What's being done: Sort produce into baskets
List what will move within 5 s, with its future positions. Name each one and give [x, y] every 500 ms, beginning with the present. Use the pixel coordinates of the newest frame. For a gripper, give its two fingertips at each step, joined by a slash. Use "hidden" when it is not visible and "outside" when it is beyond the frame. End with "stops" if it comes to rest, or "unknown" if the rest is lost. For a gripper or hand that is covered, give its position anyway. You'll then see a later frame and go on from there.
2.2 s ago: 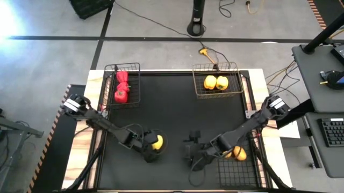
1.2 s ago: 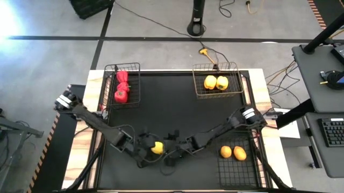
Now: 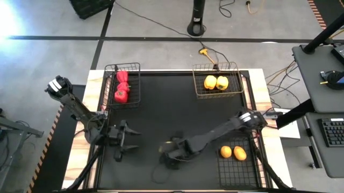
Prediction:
large yellow lemon: [168, 146] [210, 149] [234, 156] [235, 159] [234, 161] [233, 163] [232, 164] [232, 164] [230, 165] stops
right gripper: [167, 140]/[164, 151] [210, 143]/[205, 153] [234, 150]/[228, 160] [235, 153]/[229, 162] [234, 155]/[228, 164] [233, 157]/[227, 166] [234, 158]/[226, 166] [234, 159]/[225, 167] [233, 160]/[224, 167] stops

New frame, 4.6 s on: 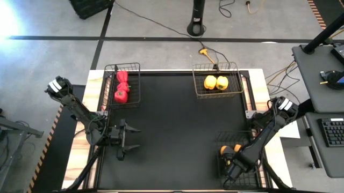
left gripper: [141, 130]/[140, 145] [141, 130]/[140, 145] [141, 130]/[140, 145] [141, 130]/[140, 145] [146, 122]/[146, 136] [151, 108]/[153, 122] [149, 99]/[151, 112] [145, 95]/[147, 109] [139, 100]/[140, 113] [137, 102]/[138, 115] [135, 104]/[136, 117]
right gripper: [233, 161]/[223, 167] [232, 160]/[221, 166] [233, 160]/[221, 166] [233, 158]/[221, 166] [216, 140]/[212, 149] [196, 120]/[202, 127] [206, 117]/[214, 123] [214, 115]/[223, 121] [218, 115]/[226, 120] stops

